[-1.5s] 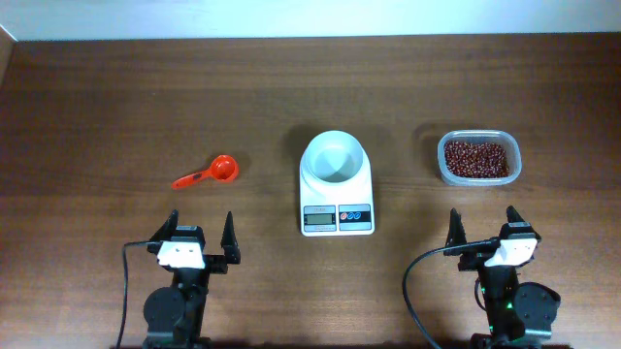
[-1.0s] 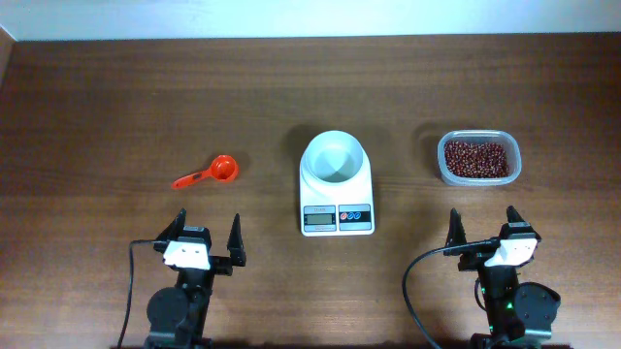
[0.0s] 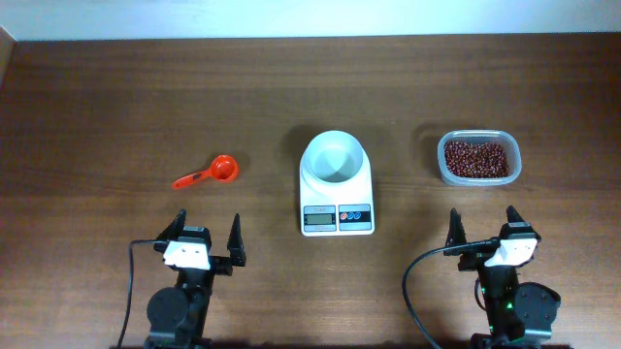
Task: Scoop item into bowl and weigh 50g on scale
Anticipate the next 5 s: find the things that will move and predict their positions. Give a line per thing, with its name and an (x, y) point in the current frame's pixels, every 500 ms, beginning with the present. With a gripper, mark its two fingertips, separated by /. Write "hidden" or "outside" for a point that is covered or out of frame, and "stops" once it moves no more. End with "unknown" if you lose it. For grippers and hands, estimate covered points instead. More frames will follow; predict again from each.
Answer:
robot's left gripper: (185, 211)/(236, 215) (185, 211)/(236, 215) (185, 211)/(236, 215) (185, 211)/(237, 215) (184, 212)/(235, 215) (154, 199)/(216, 204) (206, 158)/(248, 166) (241, 183)/(241, 183) (240, 130)/(243, 131) (219, 178)/(258, 167) (221, 190)/(241, 182)

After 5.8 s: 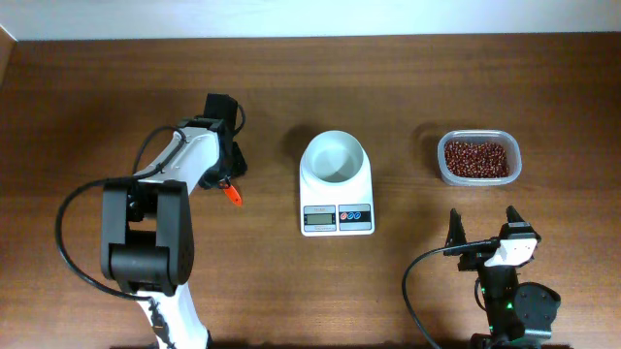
orange measuring scoop: (221, 176) (223, 174) (251, 155) (272, 140) (278, 134) (289, 148) (299, 154) (304, 154) (359, 143) (448, 130) (474, 144)
robot's left gripper: (214, 181)/(231, 174) (220, 180)/(225, 178) (254, 152)/(258, 148) (280, 155)/(283, 151) (287, 144)/(289, 138) (300, 157)/(302, 151) (305, 163)/(307, 157) (311, 167)/(313, 160) (305, 172)/(314, 147) (301, 147)/(324, 130) (297, 150)/(322, 135)
robot's right gripper: (455, 211)/(507, 208) (455, 211)/(507, 208) (455, 211)/(507, 208) (444, 214)/(491, 207) (449, 148)/(489, 155) (309, 184)/(347, 179) (303, 164)/(322, 165) (303, 165)/(312, 167) (309, 167)/(309, 167) (474, 140)/(474, 140) (488, 147)/(488, 147)

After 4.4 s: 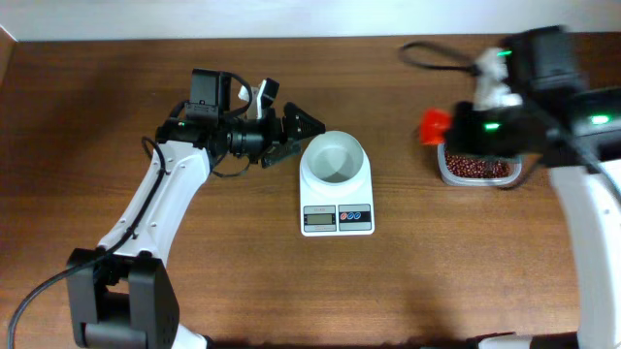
orange measuring scoop: (444, 128) (470, 142) (484, 149) stops
robot's left gripper: (301, 148)/(324, 129) (297, 150)/(323, 134) (296, 150)/(322, 134) (291, 150)/(319, 134) (278, 155)/(307, 143) (276, 151)/(291, 149) (273, 143)/(276, 143) (273, 145)/(273, 145) (283, 159)/(283, 159) (346, 209)/(346, 209) (345, 221)/(345, 221)
robot's right gripper: (452, 136)/(452, 136) (488, 146)/(488, 146) (484, 142)/(495, 144) (485, 133)/(504, 137) (478, 142)/(479, 142) (470, 147)/(481, 149) (479, 139)/(517, 145) (479, 136)/(519, 147) (449, 130)/(490, 143) stops

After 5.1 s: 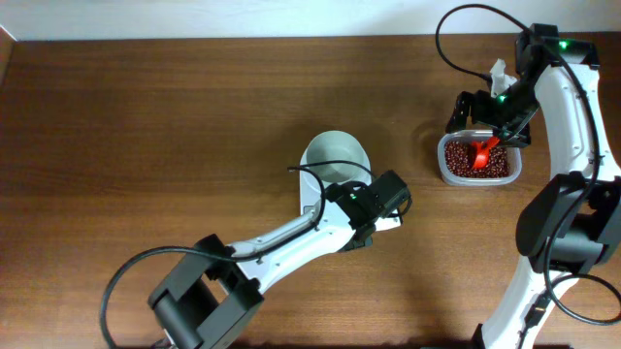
robot's left gripper: (345, 221)/(345, 221) (348, 211)/(348, 211) (348, 212)/(348, 212) (345, 214)/(345, 214) (343, 217)/(343, 217) (343, 232)/(343, 232) (336, 221)/(336, 221) (257, 162)/(257, 162) (299, 215)/(299, 215) (289, 219)/(289, 219) (282, 224)/(330, 237)

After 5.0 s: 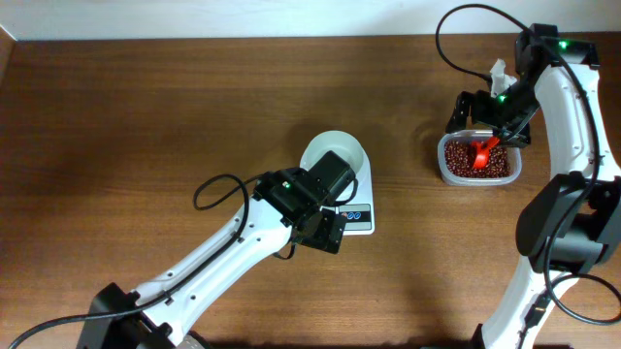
robot's left gripper: (282, 224)/(330, 237) (283, 223)/(331, 236) (283, 223)/(331, 236) (283, 224)/(331, 236) (283, 224)/(331, 236) (279, 221)/(327, 233) (278, 220)/(325, 231) (275, 219)/(324, 231) stops
robot's right gripper: (449, 130)/(490, 143) (449, 129)/(490, 142) (459, 133)/(501, 147) (464, 137)/(508, 150) (475, 142)/(502, 150) (470, 142)/(498, 150) (470, 144)/(498, 152) (480, 150)/(485, 151) (483, 150)/(483, 150) stops

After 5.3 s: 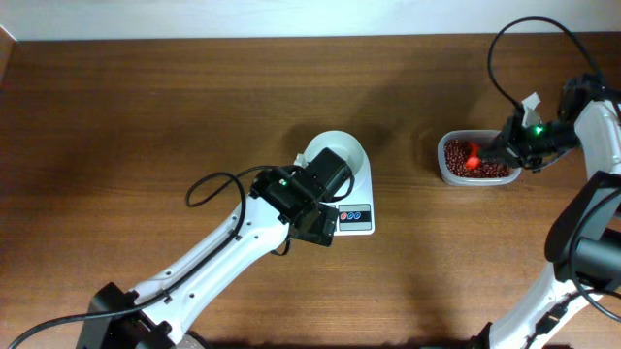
orange measuring scoop: (480, 154) (478, 154) (492, 155) (496, 154) (501, 154) (501, 151) (487, 148) (475, 139) (403, 138) (361, 143) (351, 148)
robot's right gripper: (479, 156)/(479, 156) (478, 154)/(478, 154) (499, 157)/(499, 157) (504, 155)/(504, 155) (511, 154)/(511, 155) (514, 152)/(514, 152) (497, 147)/(497, 147) (492, 140)/(492, 140) (417, 134)/(417, 134) (373, 141)/(373, 142) (364, 147)/(364, 147)

